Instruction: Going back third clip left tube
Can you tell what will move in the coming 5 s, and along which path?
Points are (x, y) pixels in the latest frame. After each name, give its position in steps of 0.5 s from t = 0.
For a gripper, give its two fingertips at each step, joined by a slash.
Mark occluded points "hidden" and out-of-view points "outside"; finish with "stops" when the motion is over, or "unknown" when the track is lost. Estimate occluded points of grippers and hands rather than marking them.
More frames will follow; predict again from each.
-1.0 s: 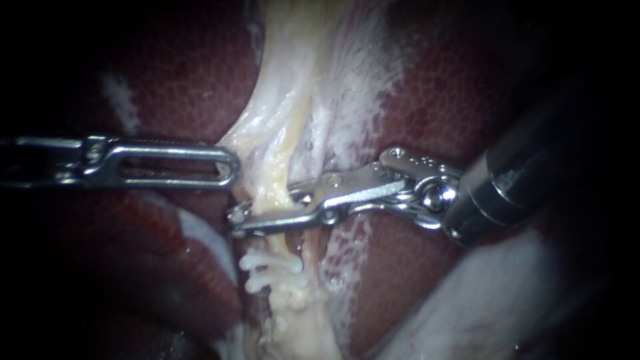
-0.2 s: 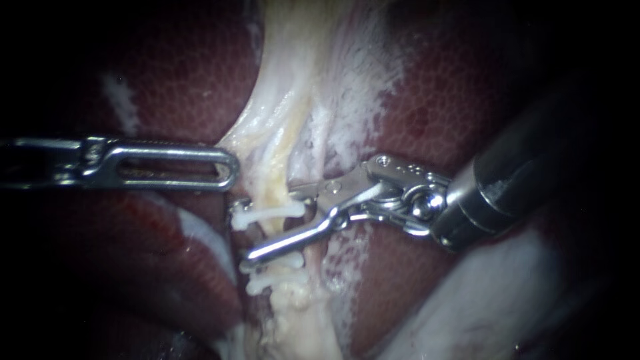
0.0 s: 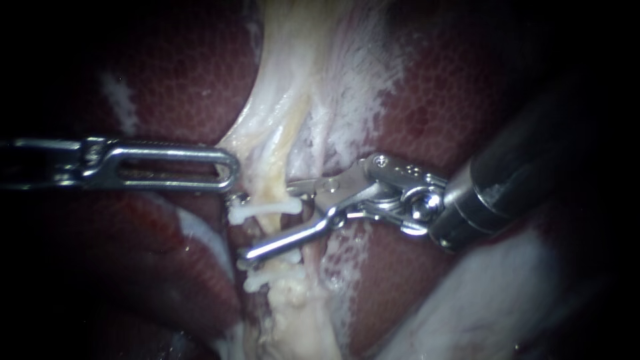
white surgical clip: (265, 209) (247, 215) (252, 211) (255, 210) (267, 210) (272, 212) (273, 214) (274, 215) (276, 216) (289, 214) (300, 212)
pale yellow tissue duct: (272, 197) (260, 199) (262, 197) (264, 197) (272, 197) (274, 198) (275, 199) (276, 200) (278, 200) (289, 200) (299, 200)
left gripper: (238, 170)/(234, 174) (238, 170)/(234, 174) (239, 170)/(235, 174) (238, 171)/(234, 175) (238, 170)/(234, 174) (238, 170)/(234, 174) (238, 170)/(234, 174) (238, 170)/(234, 174) (240, 170)/(236, 174) (255, 171)/(250, 174) (277, 177)/(272, 180)
right gripper: (229, 200)/(240, 261) (213, 208)/(227, 270) (217, 203)/(231, 267) (220, 203)/(240, 270) (220, 202)/(231, 252) (238, 202)/(249, 248) (297, 189)/(310, 242) (355, 175)/(372, 235) (389, 169)/(408, 234) (393, 170)/(412, 235) (394, 171)/(413, 236)

